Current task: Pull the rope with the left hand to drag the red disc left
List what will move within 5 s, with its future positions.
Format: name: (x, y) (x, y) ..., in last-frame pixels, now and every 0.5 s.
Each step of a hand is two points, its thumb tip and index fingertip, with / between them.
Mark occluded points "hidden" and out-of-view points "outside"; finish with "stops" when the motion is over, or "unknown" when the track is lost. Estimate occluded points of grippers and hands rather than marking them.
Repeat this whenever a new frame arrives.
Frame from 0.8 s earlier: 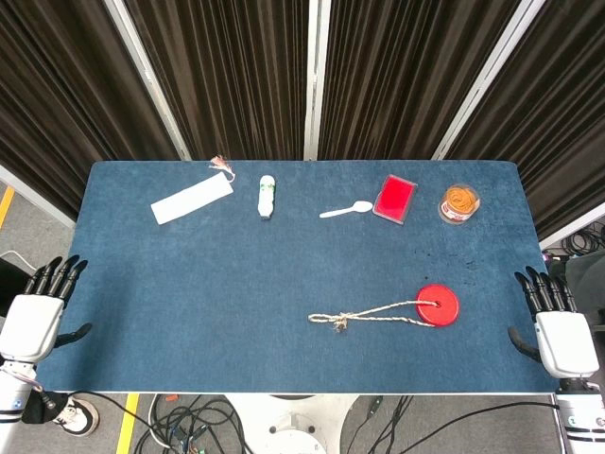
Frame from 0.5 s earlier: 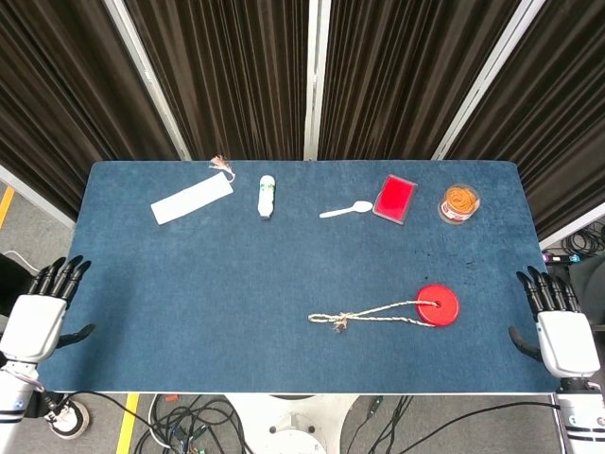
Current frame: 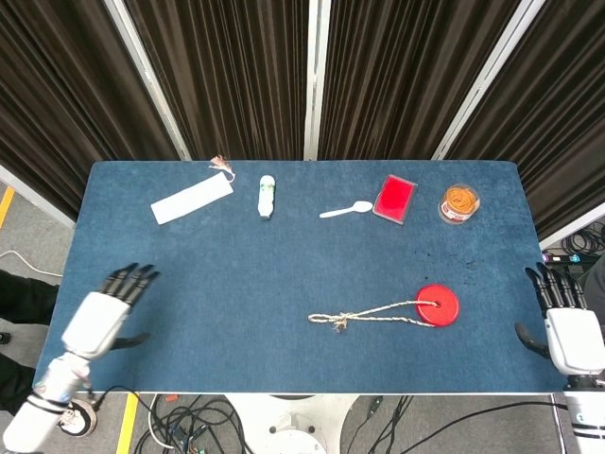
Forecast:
red disc: (438, 305) (438, 305) (438, 305) (438, 305) (438, 305) (438, 305) (432, 306) (339, 304) (236, 294) (203, 289) (200, 288)
knotted beige rope: (369, 315) (369, 315) (369, 315) (369, 315) (370, 317) (371, 317) (362, 321) (266, 293) (159, 268) (143, 273) (162, 288)
left hand: (148, 336)/(159, 273) (230, 351)/(258, 295) (284, 358)/(321, 307) (303, 355)/(337, 308) (307, 352)/(337, 309) (311, 354)/(338, 312) (306, 351)/(323, 321) (210, 301)/(216, 286) (103, 263)/(102, 252) (107, 270)/(107, 253) (138, 290)/(150, 246)
right hand: (517, 324)/(527, 269) (530, 321)/(544, 266) (539, 321)/(557, 265) (543, 323)/(564, 267) (545, 323)/(568, 268) (544, 323)/(567, 268) (546, 322)/(567, 268) (543, 320)/(563, 267) (539, 320)/(557, 266) (536, 320)/(553, 267) (534, 320)/(551, 267)

